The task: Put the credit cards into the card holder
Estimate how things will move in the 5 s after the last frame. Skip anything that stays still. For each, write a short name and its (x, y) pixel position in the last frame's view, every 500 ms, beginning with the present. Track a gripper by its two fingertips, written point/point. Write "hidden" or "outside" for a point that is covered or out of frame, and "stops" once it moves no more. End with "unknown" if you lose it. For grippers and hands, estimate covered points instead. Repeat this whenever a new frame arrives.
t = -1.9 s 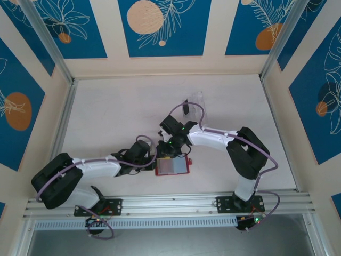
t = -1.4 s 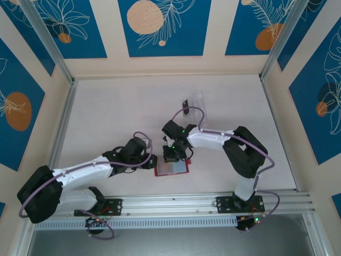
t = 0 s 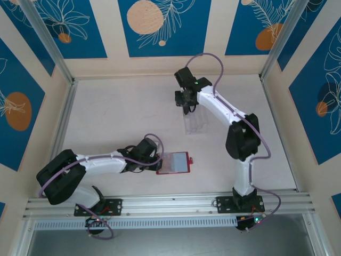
black credit card: (185, 107) (185, 107) (185, 107) (186, 104) (187, 102) (189, 96) (180, 124) (180, 147) (181, 152) stops
robot's right gripper: (180, 102)/(186, 102) (185, 103)/(191, 102) (185, 106)/(189, 105) (184, 106)/(186, 106) (184, 105)/(184, 105) (184, 95)/(185, 95) (181, 122)/(181, 122) (182, 152)/(182, 152) (181, 154)/(181, 154) (182, 150)/(182, 150) (181, 154)/(181, 154)

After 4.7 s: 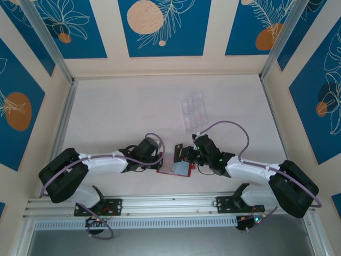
black credit card: (181, 153) (180, 154) (180, 156) (180, 159) (179, 163) (178, 163) stops
robot's right gripper: (181, 152)/(181, 153) (181, 154)/(181, 154) (180, 154)/(180, 154) (179, 159)/(180, 159) (180, 163)/(180, 163) (180, 165)/(181, 165) (180, 166)/(181, 166) (179, 164)/(179, 164) stops

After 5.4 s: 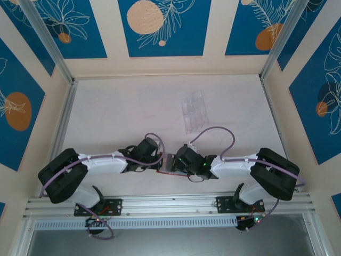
red card holder: (174, 164) (174, 163) (173, 163) (173, 163) (173, 162) (173, 161) (173, 161) (173, 161) (174, 161) (170, 162) (165, 162)
black credit card: (174, 163) (170, 162) (169, 162) (168, 162) (167, 161) (166, 161) (166, 161) (167, 161) (168, 161) (164, 163) hidden
robot's left gripper: (161, 162)/(161, 163) (161, 162)/(161, 162) (160, 162)/(160, 162) (160, 162)/(160, 162) (160, 162)/(160, 162) (159, 163)/(160, 163) (159, 163)/(160, 163) (159, 163)/(160, 163) (161, 163)/(161, 163) (161, 163)/(165, 163) (146, 164)/(152, 164)
robot's right gripper: (177, 163)/(177, 163) (173, 162)/(173, 162) (172, 162)/(177, 163) (176, 160)/(176, 160) (173, 160)/(174, 160) (181, 154)/(185, 154) (193, 161)/(203, 161) (194, 157)/(202, 158) (192, 153)/(193, 153) (171, 151)/(171, 151) (163, 153)/(163, 153)

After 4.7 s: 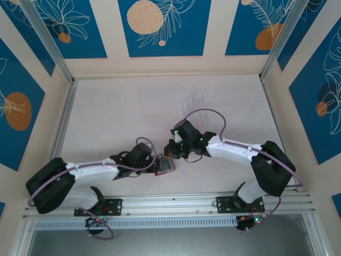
red card holder: (167, 162) (164, 162) (160, 162) (161, 163) (159, 163) (159, 163) (160, 162) (161, 160) (188, 147) (188, 151) (179, 157)
robot's left gripper: (154, 165)/(159, 164) (141, 166)/(143, 166) (134, 169)/(137, 168) (142, 158)/(145, 158) (150, 160)/(152, 160) (148, 166)/(149, 166) (149, 166)/(150, 166) (150, 164)/(151, 164) (141, 159)/(144, 159) (134, 161)/(138, 161) (123, 159)/(127, 158)
robot's right gripper: (165, 154)/(165, 154) (154, 157)/(154, 157) (148, 154)/(155, 155) (164, 162)/(165, 162) (160, 166)/(162, 166) (164, 157)/(170, 158) (160, 162)/(167, 163) (161, 160)/(162, 160) (188, 143)/(188, 143) (194, 148)/(194, 147) (168, 161)/(176, 157)

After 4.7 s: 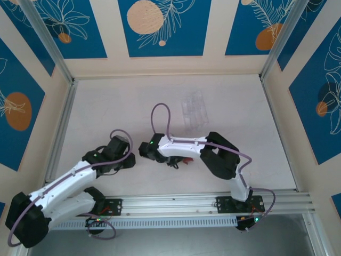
robot's left gripper: (128, 160)/(133, 159) (128, 159)/(131, 158) (168, 146)/(171, 146) (175, 152)/(178, 152) (175, 158)/(177, 159) (176, 159)/(178, 159) (176, 159)/(178, 159) (172, 161)/(174, 161) (169, 165)/(171, 166) stops
robot's right gripper: (183, 154)/(185, 153) (167, 154)/(175, 151) (191, 149)/(199, 150) (186, 149)/(190, 149) (187, 149)/(190, 150) (188, 150)/(189, 151) (185, 151)/(185, 151) (181, 154)/(181, 154) (180, 155)/(180, 155) stops

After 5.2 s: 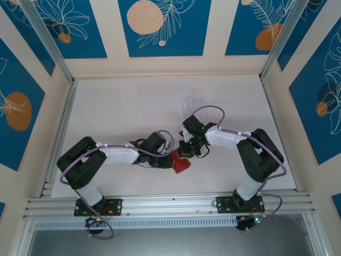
red card holder: (178, 161) (178, 159) (178, 158) (175, 153) (172, 148) stops
robot's left gripper: (171, 166)/(172, 166) (171, 165)/(173, 165) (170, 163)/(172, 163) (165, 153)/(167, 153) (147, 138)/(158, 138) (101, 128)/(122, 126) (91, 131)/(111, 128) (96, 125)/(115, 124) (95, 120)/(114, 119) (97, 121)/(116, 121) (102, 121)/(121, 123)
robot's right gripper: (179, 157)/(180, 157) (181, 146)/(187, 147) (185, 160)/(190, 160) (178, 155)/(181, 155) (177, 140)/(192, 142) (212, 114)/(232, 118) (218, 120)/(237, 122) (219, 119)/(237, 121) (217, 118)/(234, 119) stops

